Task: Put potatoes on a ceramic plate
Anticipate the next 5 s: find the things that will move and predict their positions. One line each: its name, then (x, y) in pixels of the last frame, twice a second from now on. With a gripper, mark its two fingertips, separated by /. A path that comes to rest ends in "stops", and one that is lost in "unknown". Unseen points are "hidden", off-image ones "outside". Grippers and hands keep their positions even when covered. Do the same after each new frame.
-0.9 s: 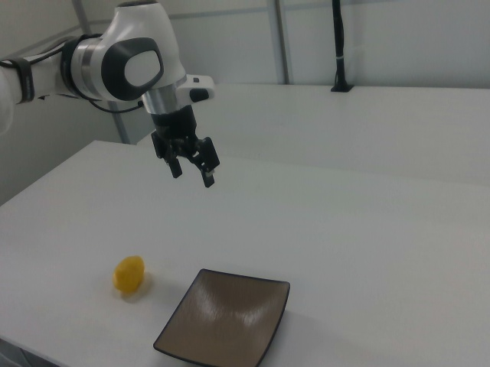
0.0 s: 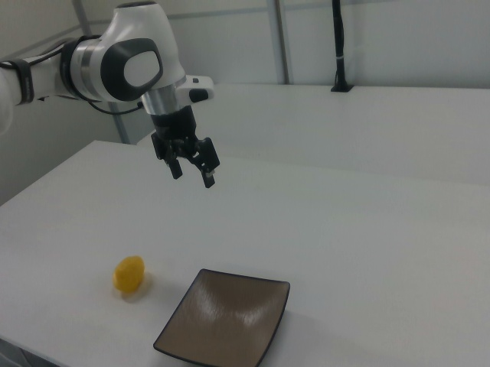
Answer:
yellow potato: (129, 274) (129, 274) (129, 274) (129, 274) (129, 274) (129, 274) (129, 275) (130, 275) (135, 271) (144, 265) (153, 258)
gripper: (210, 186)/(181, 178) (200, 195)/(176, 185) (174, 209)/(152, 198) (156, 229)/(129, 222) (149, 250)/(118, 247) (148, 259)/(114, 258) (148, 266)/(115, 264) (146, 273)/(119, 271) (143, 272)/(120, 271) (142, 261)/(118, 261) (165, 257)/(142, 256)

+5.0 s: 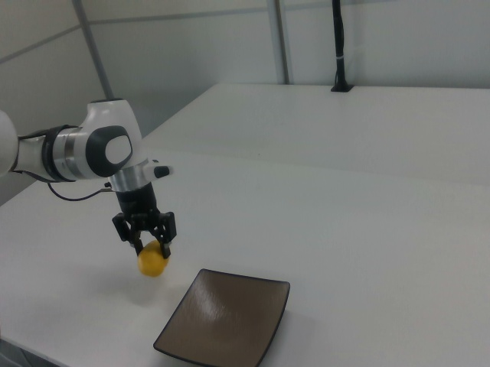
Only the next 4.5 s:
yellow potato: (153, 258) (187, 255) (215, 287) (241, 326) (238, 320) (235, 315) stops
gripper: (165, 257)/(142, 256) (201, 252)/(178, 252) (214, 260)/(190, 261) (220, 258)/(186, 259) (223, 246)/(190, 247) (218, 214)/(189, 207) (218, 187)/(188, 176) (207, 182)/(176, 172) (207, 182)/(176, 175) unknown

